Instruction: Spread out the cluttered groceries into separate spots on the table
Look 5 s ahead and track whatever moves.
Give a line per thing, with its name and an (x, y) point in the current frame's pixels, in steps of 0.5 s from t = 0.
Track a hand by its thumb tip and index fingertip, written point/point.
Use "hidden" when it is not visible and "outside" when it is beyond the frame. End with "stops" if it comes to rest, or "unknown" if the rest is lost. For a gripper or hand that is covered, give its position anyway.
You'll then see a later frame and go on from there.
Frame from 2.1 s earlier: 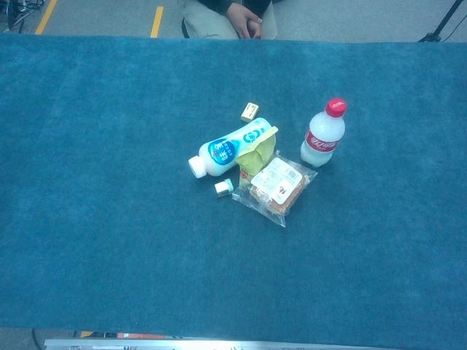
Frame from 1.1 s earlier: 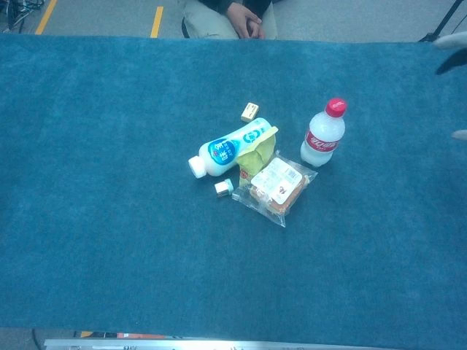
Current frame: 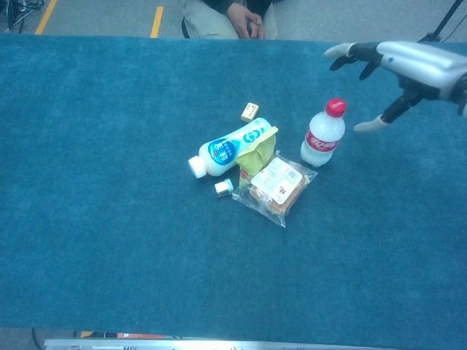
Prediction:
cola bottle with red cap: (323, 134) (323, 134) (325, 127) (340, 99) (333, 94) (306, 99) stops
right robot hand: (355, 129)/(325, 54) (332, 146)/(303, 80) (332, 134)/(313, 113) (346, 106)/(329, 83) (336, 98)/(322, 78) (325, 95)/(310, 38) (319, 102)/(296, 26) (306, 145)/(259, 69) (290, 164)/(239, 103) (268, 166)/(233, 127) (266, 166)/(257, 146)

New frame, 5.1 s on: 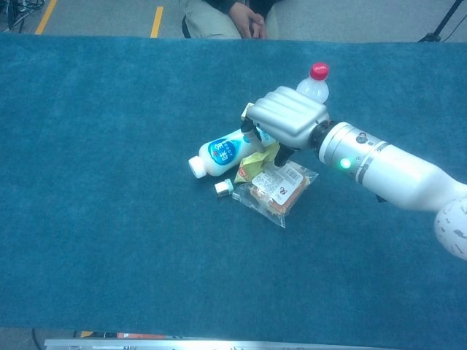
yellow snack bag: (257, 163) (252, 159) (233, 168) (206, 209) (229, 220) (229, 220) (229, 220) (229, 220) (227, 219) (216, 224) (213, 222)
pastry in clear wrapper: (277, 188) (277, 188) (277, 188) (277, 188) (277, 188) (277, 188) (277, 188) (278, 189) (280, 192) (276, 202) (285, 235)
right robot hand: (266, 166)/(262, 150) (259, 159)/(256, 147) (239, 168)/(240, 155) (210, 211)/(202, 190) (242, 227)/(180, 178) (286, 200)/(223, 147) (297, 197)/(240, 150) (299, 206)/(245, 167) (292, 207)/(262, 180) (289, 217)/(259, 186) (302, 247)/(263, 220)
human hand on the left: (262, 23)/(251, 39) (262, 23)/(251, 39) (262, 23)/(251, 38) (261, 22)/(254, 37) (261, 21)/(261, 35) (260, 21)/(259, 35) (256, 21)/(253, 37) (258, 23)/(254, 37) (258, 23)/(255, 37) (259, 23)/(256, 37) (261, 24)/(259, 35)
human hand on the right: (252, 28)/(255, 38) (252, 28)/(255, 38) (252, 28)/(255, 38) (252, 28)/(256, 38) outside outside (253, 29)/(258, 39) (252, 28)/(258, 39) (256, 29)/(259, 39) (259, 31)/(262, 39) (264, 31)/(267, 39)

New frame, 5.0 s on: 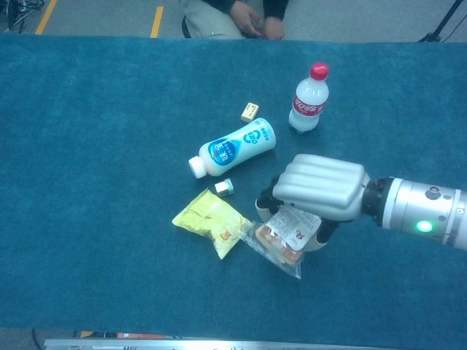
pastry in clear wrapper: (285, 234) (277, 246) stops
white yogurt bottle with blue label: (233, 149) (233, 149) (233, 149) (233, 149) (233, 149) (232, 150) (224, 143) (212, 112) (255, 52) (294, 23) (339, 45)
right robot hand: (302, 247)/(266, 222) (295, 234)/(231, 190) (266, 172)/(214, 118) (249, 160)/(200, 112) (253, 162)/(205, 120) (249, 164)/(207, 129) (238, 157)/(209, 127) (225, 130)/(202, 90) (262, 78)/(247, 23) (302, 49)/(287, 1) (345, 72)/(334, 22)
human hand on the left: (261, 23)/(260, 35) (256, 26)/(248, 39) (260, 28)/(252, 39) (260, 28)/(252, 39) (260, 28)/(252, 39) (260, 28)/(253, 39) (261, 29)/(253, 40) (261, 30)/(253, 40) outside (261, 28)/(253, 39) (261, 28)/(253, 39)
human hand on the right: (265, 31)/(269, 39) (250, 29)/(252, 37) (253, 30)/(255, 38) (253, 30)/(258, 38) (254, 30)/(258, 38) (254, 30)/(259, 38) (255, 31)/(259, 38) (255, 31)/(259, 39) outside (255, 31)/(259, 38) (255, 31)/(259, 38)

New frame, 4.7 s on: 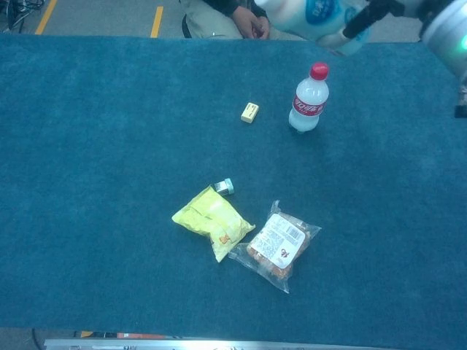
white yogurt bottle with blue label: (314, 16) (362, 71) (370, 124) (358, 149) (359, 156) stops
right robot hand: (319, 41)/(306, 0) (369, 99)/(358, 41) (379, 143)/(360, 102) (368, 164)/(346, 129) (372, 168)/(349, 135) (376, 166)/(351, 129) (380, 170)/(346, 123) (388, 171)/(351, 123) (390, 172)/(355, 124) (371, 170)/(336, 122) (333, 171)/(300, 132)

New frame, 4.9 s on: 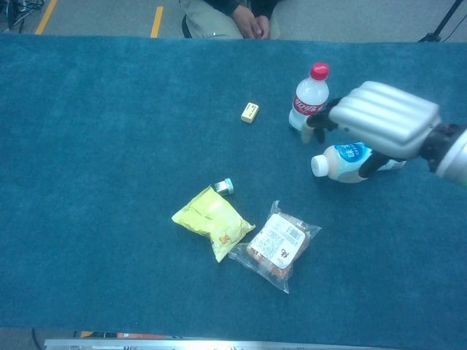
right robot hand: (339, 179)/(306, 141) (309, 141)/(279, 96) (380, 102)/(356, 51) (400, 106)/(376, 54) (411, 110)/(388, 59) (410, 111)/(389, 63) (414, 105)/(394, 59) (421, 102)/(403, 56) (423, 103)/(406, 58) (426, 103)/(409, 58) (428, 102)/(412, 56)
left robot hand: outside outside (0, 157)/(15, 141) (47, 158)/(65, 142) (95, 162)/(115, 146) (139, 167)/(159, 149) (178, 173)/(198, 156) (205, 182)/(225, 167) (208, 192)/(239, 167) (214, 196)/(243, 175) (223, 199)/(247, 183)
human hand on the right: (257, 30)/(260, 38) (257, 30)/(260, 38) (257, 29)/(261, 38) (256, 30)/(259, 37) (257, 30)/(259, 37) (259, 29)/(261, 36) (264, 31)/(268, 38) stops

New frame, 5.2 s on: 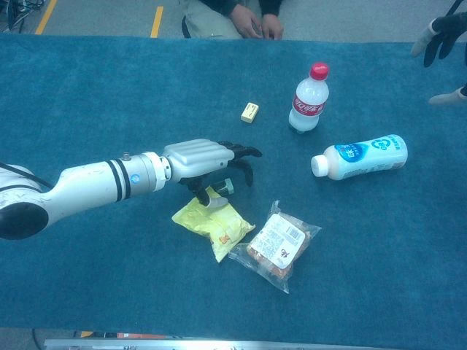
small shiny container with teal cap: (224, 187) (223, 188) (222, 189) (222, 191) (220, 185) (193, 174) (135, 165) (104, 171) (115, 166) (122, 165) (124, 163)
right robot hand: (429, 101)/(413, 55) (432, 101)/(415, 55) (431, 100)/(415, 55) (433, 99)/(418, 52) (434, 97)/(419, 50) (429, 98)/(414, 50) (418, 101)/(402, 53) (414, 101)/(397, 53) (417, 101)/(401, 53) (418, 100)/(402, 51) (417, 97)/(401, 48)
left robot hand: (227, 201)/(250, 184) (220, 200)/(241, 184) (212, 198)/(231, 183) (214, 200)/(233, 186) (213, 195)/(230, 181) (186, 184)/(203, 168) (128, 176)/(146, 160) (97, 182)/(115, 165) (93, 180)/(117, 157) (104, 159)/(127, 134) (109, 147)/(131, 120)

